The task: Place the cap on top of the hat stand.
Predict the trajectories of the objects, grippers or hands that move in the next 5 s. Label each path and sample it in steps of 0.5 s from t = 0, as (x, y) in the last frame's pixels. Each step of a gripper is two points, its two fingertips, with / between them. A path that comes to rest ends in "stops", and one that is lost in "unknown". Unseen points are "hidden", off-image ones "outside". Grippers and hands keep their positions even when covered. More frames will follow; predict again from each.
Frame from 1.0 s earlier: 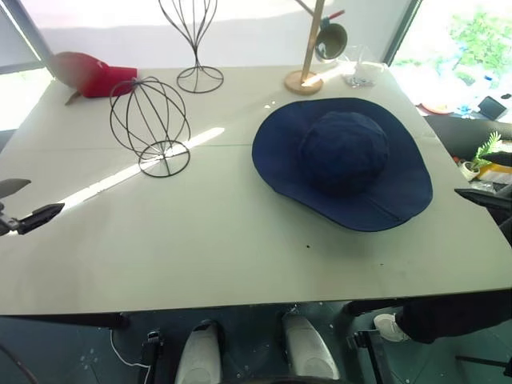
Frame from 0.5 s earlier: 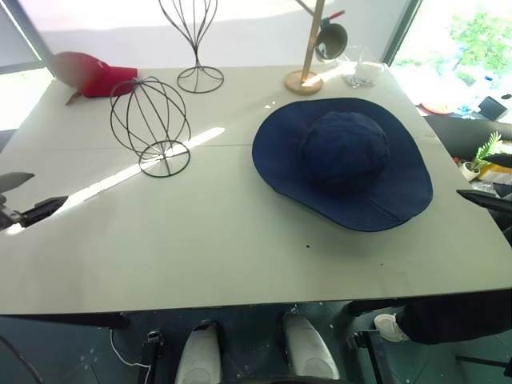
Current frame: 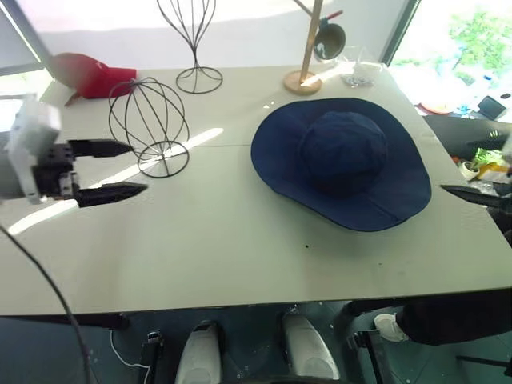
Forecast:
navy wide-brimmed hat: (343, 162) (343, 162) (345, 160) (347, 156) (300, 116) (252, 77) (174, 41) (121, 53) (136, 114) (142, 141) (139, 150)
left gripper: (134, 148)/(148, 186) (218, 170)/(214, 214) (223, 166)/(220, 210) (228, 162)/(226, 206) (174, 145)/(185, 182) (119, 128)/(144, 158) (53, 130)/(90, 151) (3, 131)/(38, 146) (0, 120)/(12, 136) (0, 106)/(26, 122) (0, 112)/(26, 129)
right gripper: (467, 144)/(440, 186) (376, 190)/(360, 232) (352, 189)/(342, 216) (331, 190)/(329, 196) (301, 142)/(300, 147) (271, 93)/(272, 98) (209, 56)/(211, 61) (169, 64)/(170, 69) (185, 114)/(186, 119) (186, 150)/(187, 155) (192, 176)/(194, 180)

